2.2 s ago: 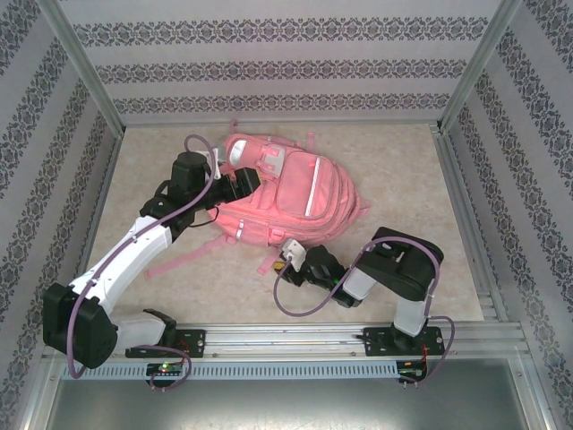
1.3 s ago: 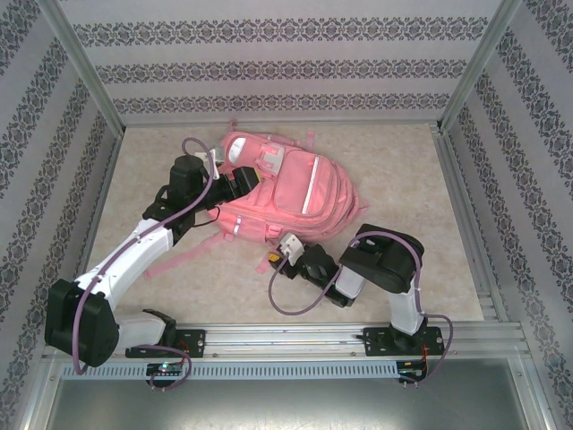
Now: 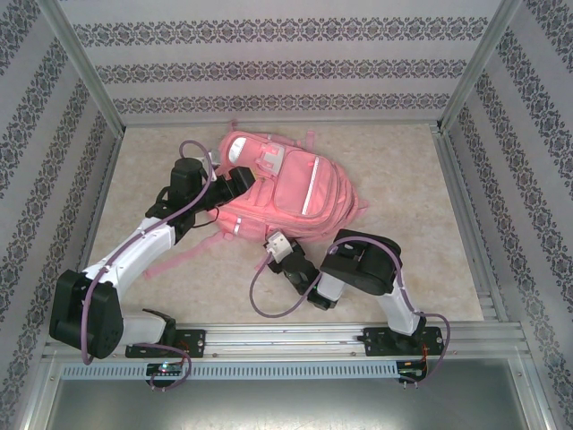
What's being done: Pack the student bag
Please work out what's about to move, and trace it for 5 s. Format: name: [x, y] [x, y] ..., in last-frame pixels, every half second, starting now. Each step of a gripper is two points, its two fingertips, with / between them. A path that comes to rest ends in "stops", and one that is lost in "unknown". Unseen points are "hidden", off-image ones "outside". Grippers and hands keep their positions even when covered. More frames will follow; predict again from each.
robot's left gripper: [239, 186]/[254, 176] [222, 216]/[238, 203] [221, 231]/[232, 220] [228, 224]/[230, 222] [225, 219]/[226, 218] [244, 221]/[245, 221] [246, 222]/[246, 221] [246, 221]/[246, 221] [245, 221]/[246, 221] [239, 221]/[240, 220] [235, 222]/[235, 222]
robot's right gripper: [272, 237]/[273, 237] [275, 240]/[276, 240] [277, 241]/[278, 241] [279, 241]/[280, 240] [284, 248]/[285, 247] [279, 251]/[287, 244] [286, 244]/[294, 238] [285, 238]/[293, 233] [287, 232]/[287, 231] [296, 236]/[297, 235] [316, 235]/[317, 235]

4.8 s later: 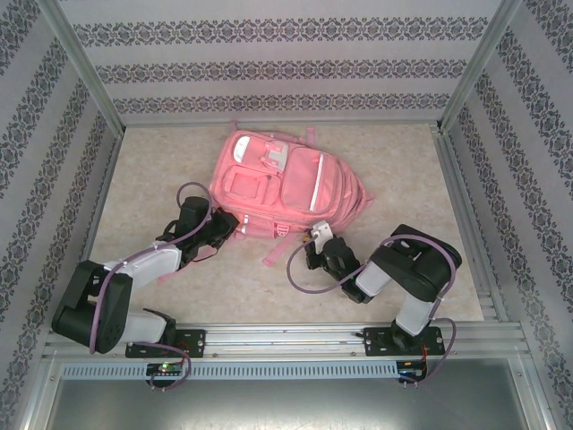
pink backpack: [287, 185] [280, 186] [284, 183] [285, 182] [284, 184] [283, 184] [273, 185] [265, 185] stops
robot's left gripper: [237, 222]/[237, 221] [228, 222]/[229, 222] [221, 200]/[230, 192] [235, 228]/[246, 218] [263, 227]/[270, 221] [267, 221]/[267, 221] [250, 218]/[250, 218] [237, 220]/[237, 220] [221, 213]/[237, 203] [228, 241]/[241, 230] [245, 241]/[252, 236]
robot's right gripper: [308, 237]/[309, 237] [335, 233]/[336, 233] [310, 250]/[311, 249] [290, 253]/[291, 253] [289, 254]/[290, 254] [291, 255]/[291, 254] [296, 252]/[297, 251] [302, 254]/[303, 254] [280, 257]/[281, 257] [271, 262]/[272, 261] [272, 262]/[272, 262]

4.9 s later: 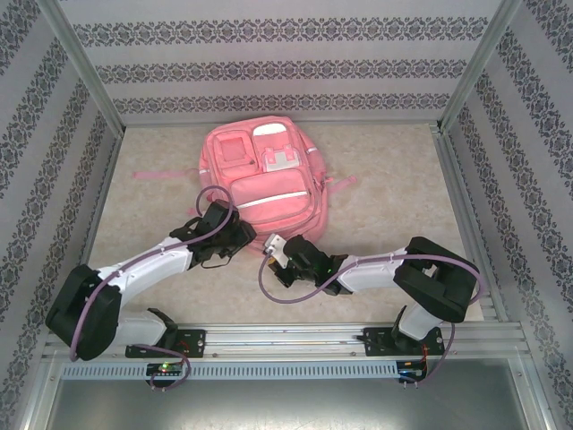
pink backpack: [263, 185] [263, 185] [262, 186] [259, 189] [252, 193] [248, 194] stops
robot's left gripper: [243, 242]/[252, 235] [245, 233]/[246, 232] [240, 229]/[241, 229] [234, 231]/[234, 231] [211, 235]/[212, 235] [183, 224]/[191, 219] [193, 229]/[208, 216] [227, 249]/[239, 233] [235, 253]/[245, 240] [239, 248]/[243, 243] [237, 251]/[241, 246]
robot's right gripper: [271, 262]/[272, 261] [276, 258]/[276, 258] [288, 249]/[289, 248] [297, 248]/[298, 248] [300, 248]/[301, 248] [284, 255]/[284, 255] [275, 255]/[276, 255] [274, 254]/[275, 253] [275, 254]/[276, 253] [280, 254]/[281, 253] [298, 241]/[299, 240]

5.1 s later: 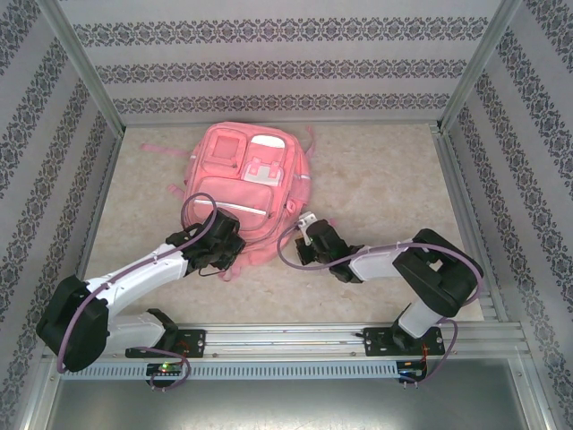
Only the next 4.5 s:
pink backpack: [247, 193] [251, 193] [262, 193] [274, 194] [286, 194] stops
robot's left gripper: [237, 251]/[240, 246] [244, 250]/[247, 246] [275, 251]/[279, 247] [295, 256]/[304, 249] [277, 244]/[303, 238] [189, 204]/[224, 211] [153, 223]/[185, 217] [161, 201]/[192, 198] [160, 209]/[191, 205] [159, 210]/[190, 206]
robot's right gripper: [301, 238]/[301, 238] [312, 224]/[312, 224] [336, 227]/[337, 227] [345, 217]/[363, 221] [341, 210]/[370, 210] [388, 190]/[424, 196] [381, 208]/[413, 212] [375, 189]/[405, 190] [370, 192]/[400, 191] [370, 192]/[400, 191]

